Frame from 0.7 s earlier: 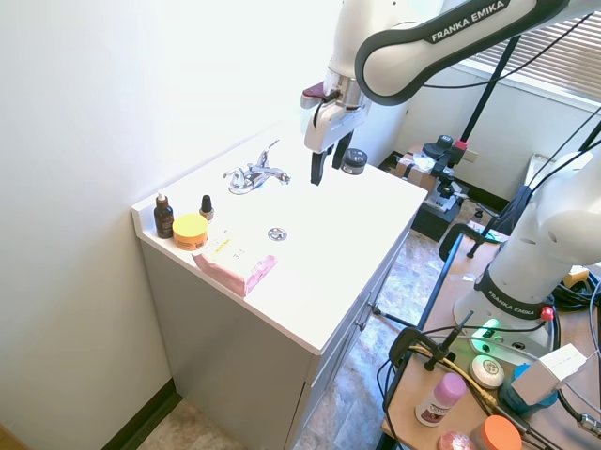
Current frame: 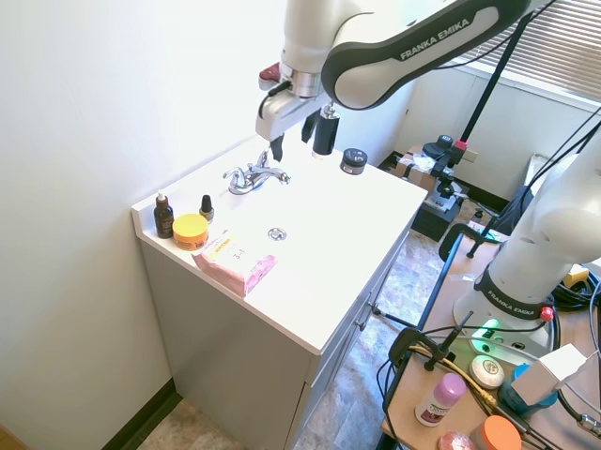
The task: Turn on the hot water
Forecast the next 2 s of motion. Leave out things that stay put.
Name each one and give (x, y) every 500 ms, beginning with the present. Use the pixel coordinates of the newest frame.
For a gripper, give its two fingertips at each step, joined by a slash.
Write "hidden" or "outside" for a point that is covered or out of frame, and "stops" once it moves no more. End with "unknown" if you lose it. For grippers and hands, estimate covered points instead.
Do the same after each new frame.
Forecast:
robot gripper with black fingers: (279, 161)/(305, 143) (240, 158)/(270, 139) (223, 164)/(254, 146) (223, 174)/(253, 156) (235, 182)/(264, 165)

